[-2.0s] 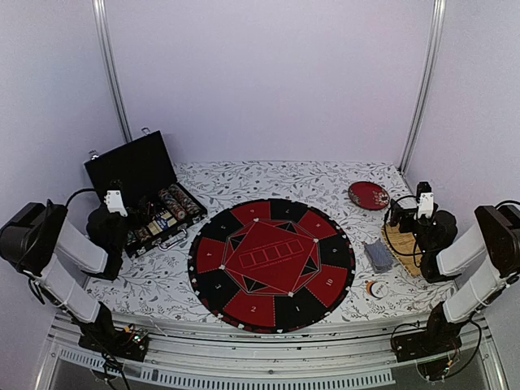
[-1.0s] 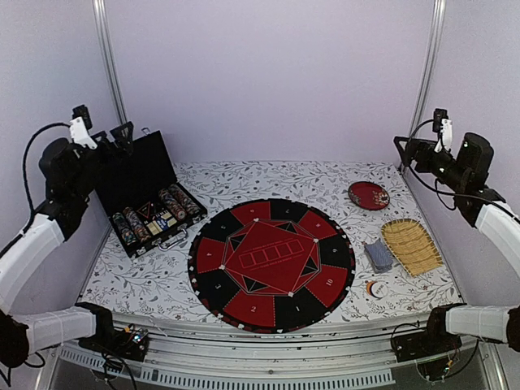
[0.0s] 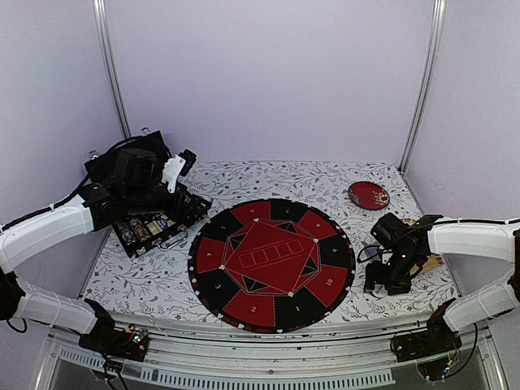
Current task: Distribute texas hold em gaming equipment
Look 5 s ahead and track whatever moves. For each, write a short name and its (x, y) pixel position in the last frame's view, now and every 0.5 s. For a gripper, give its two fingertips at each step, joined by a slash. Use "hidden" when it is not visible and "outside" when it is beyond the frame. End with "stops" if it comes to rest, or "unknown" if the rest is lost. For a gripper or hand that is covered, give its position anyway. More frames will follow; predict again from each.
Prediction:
white dealer button: (379, 290) (379, 290) (379, 290) (375, 289) (375, 289) (376, 290) (376, 291) (375, 288) (361, 271) (328, 244) (329, 265)
right gripper: (367, 292)/(393, 293) (370, 291)/(391, 293) (372, 290)/(388, 292) (375, 286)/(388, 287) (370, 282)/(391, 285) (368, 286)/(388, 289) (369, 287)/(387, 289) (369, 285)/(385, 286) (353, 268)/(370, 269) (320, 242)/(337, 242) (321, 263)/(338, 261)

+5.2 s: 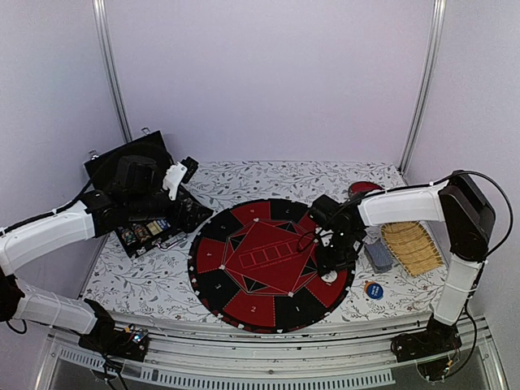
white dealer button: (329, 275) (332, 286) stops
blue small blind button: (375, 291) (375, 291) (375, 291) (375, 291) (375, 291) (375, 291) (375, 291) (365, 282) (347, 265) hidden hidden
left gripper: (213, 211)/(202, 221) (213, 211)/(202, 221) (213, 211)/(202, 221) (213, 211)/(202, 221) (213, 211)/(202, 221) (213, 211)/(202, 221) (213, 211)/(202, 221) (213, 211)/(202, 221) (212, 210)/(201, 220) (203, 198)/(195, 212) (203, 198)/(195, 212)
right gripper: (321, 273)/(338, 271) (324, 285)/(341, 281) (326, 289)/(343, 285) (328, 289)/(347, 284) (343, 291)/(365, 287) (364, 293)/(387, 292) (368, 294)/(384, 292) (358, 283)/(374, 281) (323, 267)/(339, 266) (220, 300)/(233, 299) (223, 311)/(237, 310)

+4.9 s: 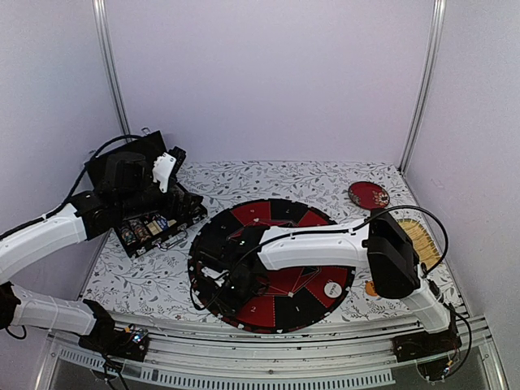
orange big blind button: (373, 288) (373, 288) (373, 288) (373, 288) (373, 288) (373, 288) (370, 289) (369, 287) (309, 260) (250, 234) (241, 234)
left gripper: (203, 198)/(195, 212) (204, 199)/(195, 212) (204, 199)/(195, 212) (204, 199)/(195, 212) (204, 200)/(195, 213) (204, 200)/(195, 213) (204, 200)/(195, 213) (203, 199)/(195, 212) (214, 210)/(209, 224) (226, 218)/(225, 235) (231, 222)/(230, 236)
right gripper: (223, 310)/(236, 309) (224, 312)/(239, 312) (264, 271)/(276, 283) (309, 278)/(325, 285) (354, 287)/(374, 288) (365, 289)/(382, 289) (362, 290)/(379, 289) (361, 288)/(378, 287) (304, 264)/(317, 259) (247, 242)/(256, 234) (242, 242)/(249, 233)

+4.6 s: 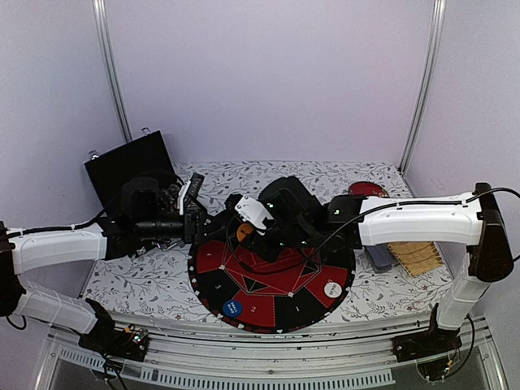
orange big blind button: (245, 232) (241, 234) (237, 236) (214, 229) (206, 230) stops
left gripper: (228, 218)/(227, 235) (231, 223)/(230, 237) (234, 229)/(233, 238) (213, 224)/(212, 232) (205, 226)/(204, 232) (208, 225)/(205, 232) (207, 221)/(202, 231) (196, 183)/(190, 195) (166, 198)/(158, 206) (170, 202)/(160, 208) (181, 204)/(172, 209)
right gripper: (242, 241)/(251, 232) (242, 242)/(249, 233) (241, 243)/(247, 234) (255, 240)/(267, 248) (277, 233)/(290, 249) (285, 230)/(297, 246) (323, 213)/(329, 229) (340, 213)/(347, 226) (333, 210)/(343, 224) (325, 213)/(338, 228) (323, 216)/(336, 231)

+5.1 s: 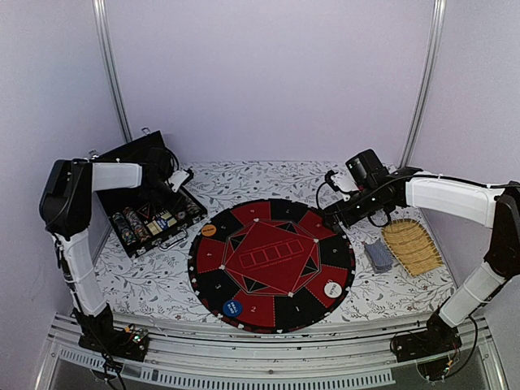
small stack of poker chips: (180, 213) (180, 213) hidden hidden hidden (201, 195) (237, 223) (237, 235) (217, 258) (209, 277) (211, 287)
left gripper: (183, 206)/(174, 211) (184, 209)/(175, 214) (186, 213)/(178, 219) (186, 213)/(178, 218) (188, 210)/(181, 215) (205, 193)/(201, 201) (242, 217)/(239, 228) (240, 229)/(238, 240) (222, 253)/(219, 263) (213, 273)/(210, 283) (215, 282)/(211, 292)
right gripper: (323, 216)/(336, 232) (323, 216)/(336, 232) (323, 217)/(337, 232) (324, 218)/(338, 233) (323, 216)/(337, 231) (315, 206)/(334, 218) (262, 241)/(284, 251) (250, 241)/(271, 250) (253, 253)/(274, 262) (249, 265)/(271, 272) (231, 277)/(252, 284)

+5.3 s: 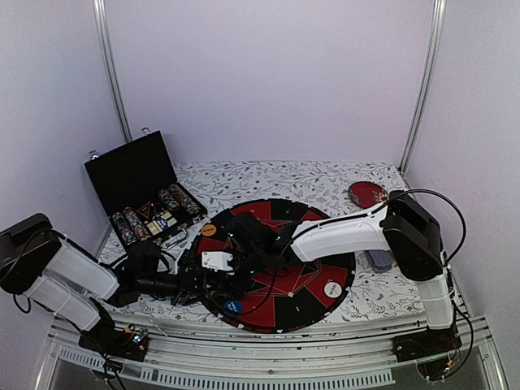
left gripper: (214, 284)/(210, 294) (213, 284)/(210, 295) (213, 284)/(210, 295) (211, 283)/(207, 295) (206, 279)/(202, 295) (201, 272)/(195, 290) (190, 263)/(180, 280) (181, 259)/(166, 273) (179, 258)/(163, 272) stops
right gripper: (218, 288)/(236, 294) (217, 290)/(235, 296) (216, 291)/(235, 297) (216, 291)/(235, 297) (216, 291)/(235, 297) (218, 290)/(235, 297) (217, 291)/(234, 297) (211, 291)/(228, 297) (207, 290)/(225, 296) stops

